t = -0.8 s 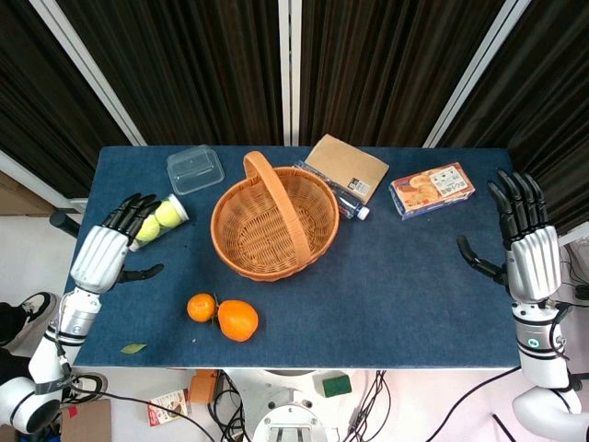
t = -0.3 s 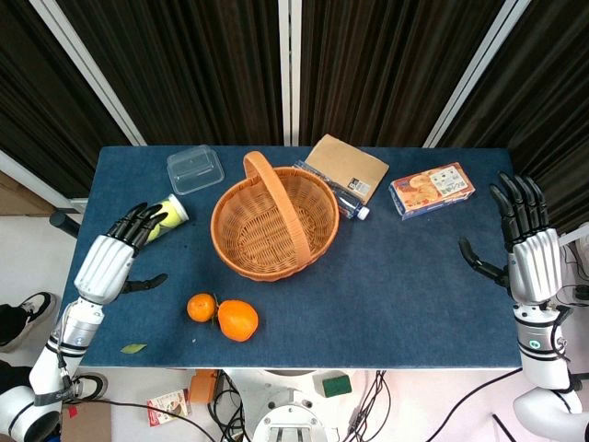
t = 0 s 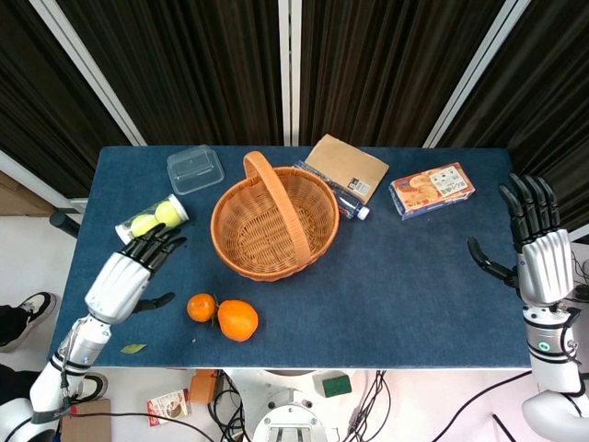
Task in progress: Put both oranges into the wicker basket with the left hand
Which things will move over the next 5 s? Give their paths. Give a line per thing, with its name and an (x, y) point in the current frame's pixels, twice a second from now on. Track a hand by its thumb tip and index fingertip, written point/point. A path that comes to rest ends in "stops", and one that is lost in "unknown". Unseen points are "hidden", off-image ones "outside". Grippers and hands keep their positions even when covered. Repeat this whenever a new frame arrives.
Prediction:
large orange: (237, 320) (237, 320) (237, 320) (237, 321) (229, 317) (222, 303) (235, 250) (254, 234) (271, 220) (280, 213) (277, 223)
left robot hand: (174, 295)/(186, 239) (205, 342)/(243, 305) (216, 338)/(251, 309) (222, 335)/(256, 312) (214, 334)/(244, 306) (210, 322)/(234, 289) (228, 269)/(246, 233) (248, 251)/(263, 216) (268, 237)/(280, 203) (276, 229)/(291, 195) (277, 235)/(294, 198)
right robot hand: (471, 239)/(501, 185) (504, 239)/(547, 184) (502, 242)/(543, 188) (500, 243)/(539, 191) (506, 242)/(547, 190) (511, 241)/(555, 188) (515, 241)/(562, 188) (516, 240)/(562, 186) (516, 239)/(561, 184) (514, 238)/(558, 186) (510, 239)/(553, 187)

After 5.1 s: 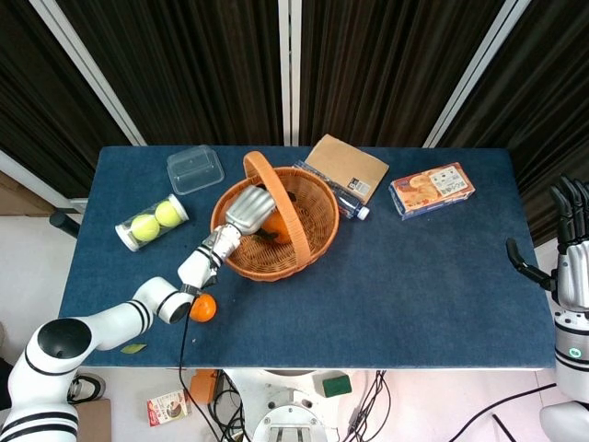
small orange: (202, 308) (202, 308) (202, 308) (202, 308) (202, 308) (204, 308) (199, 292) (220, 242) (263, 227) (266, 232) (251, 247)
left robot hand: (277, 236)/(294, 198) (274, 238)/(282, 199) (200, 250)/(212, 210) (176, 311)/(195, 271) (190, 328)/(217, 286) (196, 326)/(218, 292) (198, 308)/(212, 280) (219, 261)/(232, 228) (263, 241)/(276, 213) (263, 249)/(277, 215) (262, 254)/(277, 212)
right robot hand: (510, 239)/(552, 187) (509, 239)/(552, 187) (511, 238)/(554, 185) (502, 240)/(542, 188) (500, 243)/(538, 192) (503, 242)/(541, 190) (507, 241)/(547, 189) (507, 240)/(548, 189) (503, 239)/(541, 188) (505, 241)/(543, 190) (505, 244)/(545, 192)

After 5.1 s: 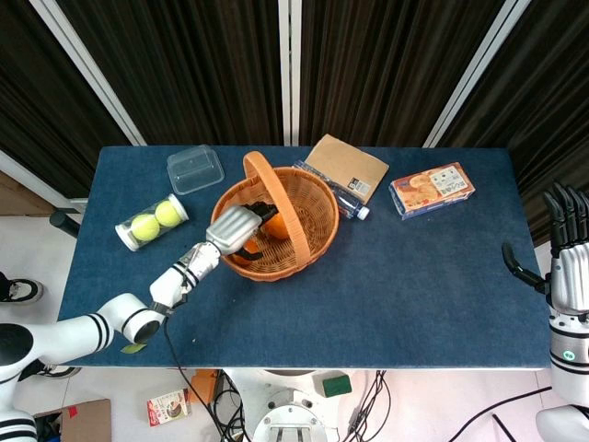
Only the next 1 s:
left robot hand: (262, 254)/(277, 211) (183, 259)/(195, 216) (87, 318)/(77, 262)
right robot hand: (505, 244)/(545, 192) (513, 255)/(553, 205) (529, 315)/(549, 263)

